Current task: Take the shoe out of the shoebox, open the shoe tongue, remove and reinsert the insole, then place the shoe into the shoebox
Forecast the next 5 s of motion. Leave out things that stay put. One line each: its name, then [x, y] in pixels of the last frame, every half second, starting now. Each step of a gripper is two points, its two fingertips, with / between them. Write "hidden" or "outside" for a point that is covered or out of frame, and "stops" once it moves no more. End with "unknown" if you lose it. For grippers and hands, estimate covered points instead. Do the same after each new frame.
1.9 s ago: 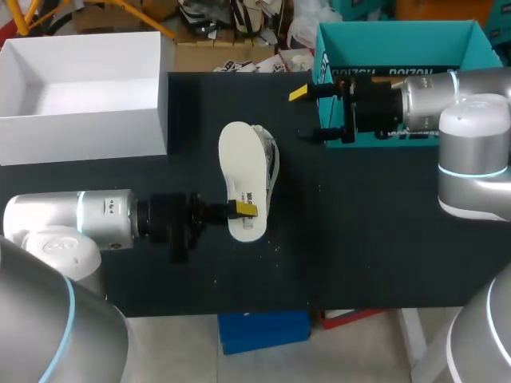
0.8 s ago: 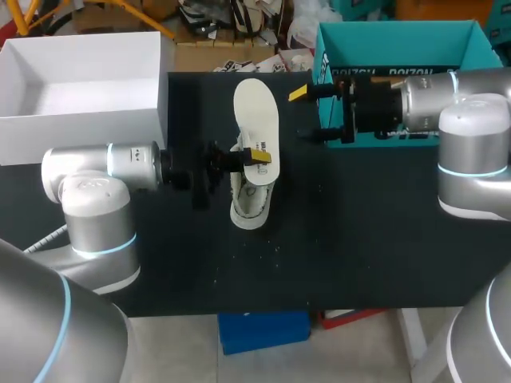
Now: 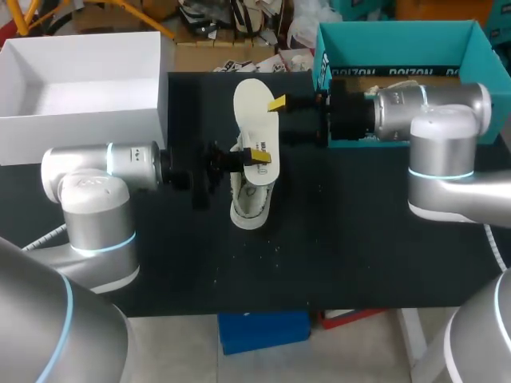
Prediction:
robot's left gripper: [269, 159]/[269, 161] [269, 159]/[269, 161] [262, 148]/[259, 158] [247, 136]/[228, 160] [249, 135]/[218, 156] [276, 135]/[238, 153] [282, 138]/[238, 149] [283, 140]/[238, 144] [287, 136]/[242, 140] [281, 102]/[237, 105] [274, 80]/[232, 83]
robot's right gripper: [267, 108]/[270, 135] [264, 116]/[265, 125] [263, 118]/[263, 119] stops

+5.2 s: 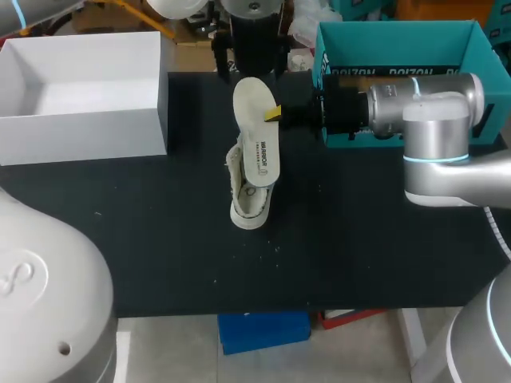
robot's left gripper: [275, 77]/[233, 81] [282, 98]/[237, 101] [282, 129]/[235, 135] [267, 135]/[222, 145] [257, 135]/[217, 151] [251, 143]/[219, 160] [239, 139]/[219, 157] [233, 137]/[227, 159] [252, 130]/[248, 145] [260, 132]/[257, 142] [261, 136]/[261, 138]

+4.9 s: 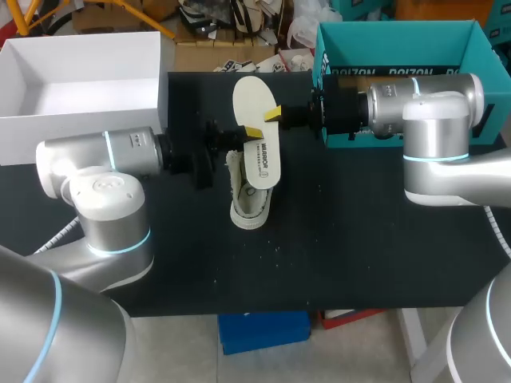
white insole: [258, 131] [253, 147] [240, 180] [227, 200] [227, 204] [227, 208] [229, 212] [232, 217] [234, 219] [233, 221] [235, 210]
robot's left gripper: [262, 136]/[261, 139] [258, 150]/[257, 152] [243, 183]/[242, 185] [230, 204]/[229, 206] [227, 213]/[226, 214] [227, 215]/[226, 217] [230, 217]/[229, 218] [234, 220]/[233, 221] [234, 224]/[233, 225] [236, 224]/[234, 225] [235, 211]/[233, 213]
robot's right gripper: [263, 118]/[263, 119] [267, 109]/[274, 126] [288, 113]/[305, 136] [308, 122]/[331, 144] [317, 132]/[343, 146] [312, 156]/[341, 155] [313, 177]/[345, 157] [316, 192]/[351, 169] stops

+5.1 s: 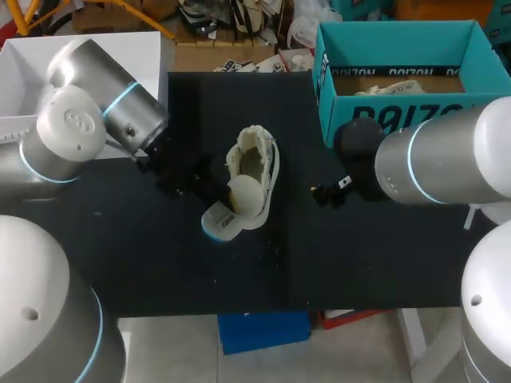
white insole: [236, 207] [241, 206] [246, 200] [249, 194] [252, 188] [252, 188] [253, 184] [255, 179] stops
robot's left gripper: [236, 211]/[235, 213] [241, 210]/[240, 211] [247, 204]/[246, 205] [250, 197]/[249, 199] [254, 189]/[252, 190] [263, 181]/[249, 194] [257, 198]/[249, 204] [255, 194]/[253, 196] [255, 187]/[253, 189] [264, 180]/[255, 190] [258, 190]/[256, 192]

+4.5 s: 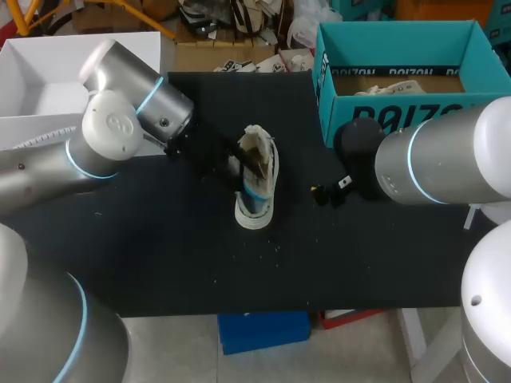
robot's left gripper: [264, 180]/[255, 190] [258, 190]/[256, 192] [269, 182]/[259, 194] [256, 171]/[242, 184] [246, 190]/[246, 190] [243, 192]/[243, 192] [247, 195]/[247, 195] [251, 194]/[251, 194] [260, 201]/[260, 201] [263, 198]/[263, 198] [250, 155]/[250, 155]

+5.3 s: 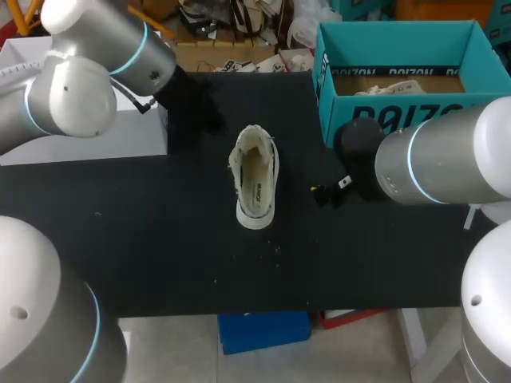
robot's left gripper: [227, 131]/[227, 131] [234, 123]/[234, 123] [257, 144]/[257, 144] [248, 161]/[248, 161] [234, 155]/[223, 169] [230, 142]/[204, 175] [245, 97]/[217, 128] [245, 97]/[217, 129] [244, 97]/[216, 129] [219, 86]/[198, 117] [207, 110]/[195, 141]

